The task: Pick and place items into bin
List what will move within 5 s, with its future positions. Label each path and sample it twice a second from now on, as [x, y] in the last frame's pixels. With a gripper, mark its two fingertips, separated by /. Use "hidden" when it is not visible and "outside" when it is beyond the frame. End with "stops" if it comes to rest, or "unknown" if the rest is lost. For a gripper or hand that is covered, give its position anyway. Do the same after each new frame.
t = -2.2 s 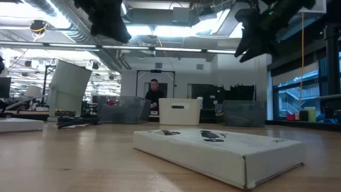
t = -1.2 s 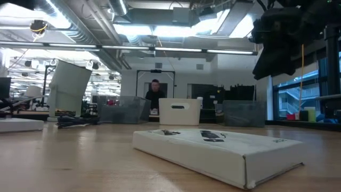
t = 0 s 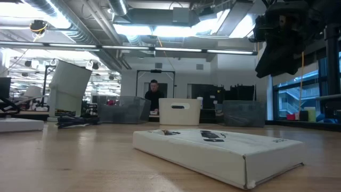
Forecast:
teal hand tool: hidden hidden [37, 48] [154, 25] [185, 25] [194, 23] [194, 24] [200, 35] [222, 59] [234, 88] [240, 107]
robot's left gripper: outside outside [29, 54]/[29, 53] [168, 18]/[169, 16] [189, 23]/[190, 22] [198, 17]/[198, 16] [197, 19]/[197, 17] [189, 33]/[191, 26] [151, 49]/[154, 44] [148, 51]/[151, 46] [143, 52]/[146, 48]
robot's right gripper: [258, 72]/[259, 77] [257, 72]/[258, 77] [253, 67]/[254, 73] [219, 6]/[219, 15] outside/[207, 7] outside/[188, 12] [186, 8]/[187, 10] [189, 20]/[189, 21] [212, 49]/[213, 49] [224, 92]/[224, 92] [227, 113]/[230, 113]

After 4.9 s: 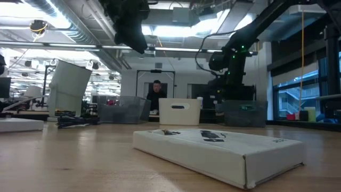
bundled black cable: [78, 122] [78, 122] [78, 122] [78, 122] [78, 122] [81, 122] [86, 122] [86, 122] [87, 122] [108, 99] [153, 41]
robot's left gripper: [143, 53]/[146, 48] [143, 53]/[146, 49] [132, 59]/[136, 58] [105, 71]/[111, 72] [76, 92]/[84, 93] [76, 119]/[82, 119] [74, 123]/[79, 124] [91, 111]/[96, 111] [87, 123]/[99, 125] [101, 117]/[102, 117] [166, 27]/[167, 27]
robot's right gripper: [227, 112]/[229, 112] [226, 109]/[232, 110] [226, 66]/[233, 70] [225, 38]/[232, 44] [225, 28]/[230, 36] [226, 25]/[230, 33] [226, 25]/[229, 32] [225, 25]/[229, 32] [225, 25]/[229, 32] [224, 23]/[228, 31] [200, 2]/[203, 13]

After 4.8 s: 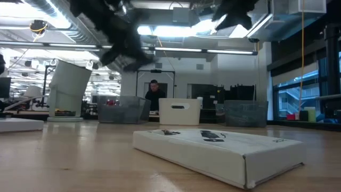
bundled black cable: [139, 62] [175, 10] [182, 10] [182, 11] [183, 16] [190, 25] [218, 55] [238, 89] [245, 108] [245, 111] [245, 112]
robot's left gripper: [147, 63]/[148, 63] [176, 1]/outside outside outside [181, 8]/[182, 5] [176, 19]/[180, 9] [146, 37]/[150, 32] [127, 36]/[130, 33] [123, 39]/[127, 38] [122, 40]/[125, 39] [120, 43]/[123, 42]
robot's right gripper: [213, 21]/[216, 29] outside outside outside/[177, 2] outside [180, 6]/[181, 8] [207, 45]/[209, 46] [230, 89]/[232, 89] [232, 103]/[236, 103] [233, 103]/[238, 104] [229, 99]/[238, 100]

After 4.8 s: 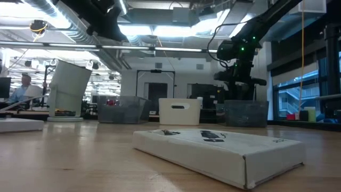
flat white cardboard box: [16, 125] [16, 125] [16, 125] [16, 125] [16, 125] [16, 125] [16, 125] [14, 125] [13, 125] [15, 125] [26, 125]
robot's left gripper: [122, 41]/[125, 40] [117, 49]/[120, 49] [124, 45]/[128, 46] [121, 57]/[133, 54] [103, 69]/[121, 67] [86, 67]/[96, 67] [74, 74]/[51, 70] [40, 88]/outside [23, 113]/outside [19, 127]/outside [27, 129]/outside
robot's right gripper: [231, 103]/[240, 104] [225, 78]/[234, 81] [228, 53]/[236, 58] [230, 52]/[236, 55] [231, 52]/[236, 55] [231, 52]/[236, 55] [230, 51]/[237, 55] [227, 48]/[234, 52] [225, 46]/[232, 50] [224, 42]/[231, 47] [224, 42]/[231, 47]

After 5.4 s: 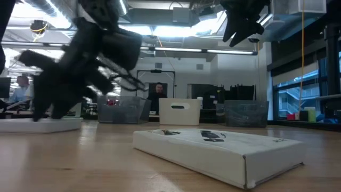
flat white cardboard box: [40, 125] [77, 126] [115, 126] [144, 126] [144, 126] [144, 126] [141, 126] [138, 126] stops
robot's left gripper: [53, 127]/[37, 125] [123, 124]/[127, 121] [151, 117]/[156, 113] [140, 114]/[141, 112] [122, 117]/[121, 116] [119, 118]/[117, 117] [119, 118]/[119, 117] [127, 117]/[126, 116] stops
robot's right gripper: [224, 42]/[231, 47] [242, 46]/[249, 51] [246, 77]/[254, 83] [205, 81]/[206, 82] [169, 116]/[170, 117] [181, 131]/[190, 131] [171, 135]/[184, 132] [167, 133]/[173, 132] [170, 133]/[171, 133] [170, 132]/[171, 132] [165, 130]/[166, 130]

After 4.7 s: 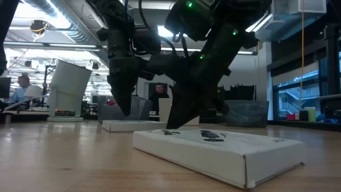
flat white cardboard box: [136, 126] [136, 126] [135, 126] [135, 126] [133, 119] [135, 120] [137, 126] stops
robot's left gripper: [127, 115]/[128, 113] [127, 116]/[127, 116] [133, 115]/[133, 115] [132, 121]/[132, 121] [132, 121]/[132, 121] [131, 123]/[131, 123] [131, 117]/[131, 117] stops
robot's right gripper: [167, 131]/[167, 131] [164, 128]/[165, 129] [164, 128]/[165, 128] [163, 127]/[164, 128] [155, 122]/[156, 123] [147, 114]/[160, 123] [153, 113]/[168, 122] [164, 116]/[178, 123] [167, 118]/[178, 122] [181, 127]/[198, 134] [193, 92]/[206, 107]

